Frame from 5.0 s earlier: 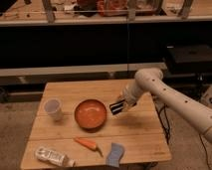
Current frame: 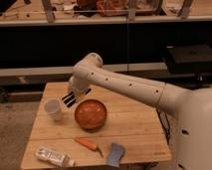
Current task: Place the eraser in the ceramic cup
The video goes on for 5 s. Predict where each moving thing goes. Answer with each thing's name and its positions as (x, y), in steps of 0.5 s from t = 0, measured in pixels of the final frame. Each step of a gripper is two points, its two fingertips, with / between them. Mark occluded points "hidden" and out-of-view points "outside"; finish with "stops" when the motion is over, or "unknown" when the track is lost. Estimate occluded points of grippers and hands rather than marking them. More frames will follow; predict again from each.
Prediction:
black and white striped eraser: (77, 98) (74, 98) (72, 98) (70, 98) (68, 98) (66, 99) (63, 99) (61, 99) (59, 99) (57, 99) (55, 99)
robot's right gripper: (72, 95)/(71, 93) (66, 94)/(65, 93) (63, 92)/(62, 91) (59, 91)/(58, 90) (54, 91)/(53, 90) (52, 92)/(51, 91) (52, 94)/(50, 93) (51, 96)/(50, 94) (52, 97)/(51, 96) (51, 98)/(50, 97) (51, 99)/(49, 98)

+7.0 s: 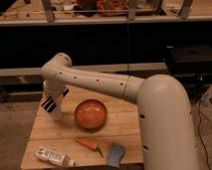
black and white striped eraser: (55, 100) (53, 101) (52, 102) (51, 102) stops
robot's right gripper: (51, 99)/(50, 98) (49, 100)/(47, 99) (47, 101)/(46, 100) (46, 102)/(45, 101) (46, 102)/(44, 101) (47, 104)/(45, 103) (49, 105)/(42, 100) stops

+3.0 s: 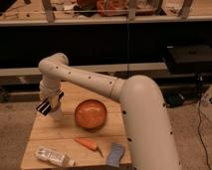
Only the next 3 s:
robot's right gripper: (49, 105)/(42, 100) (49, 105)/(42, 100) (49, 104)/(42, 100) (49, 104)/(42, 99) (49, 104)/(42, 99) (50, 103)/(43, 98) (54, 106)/(38, 95)

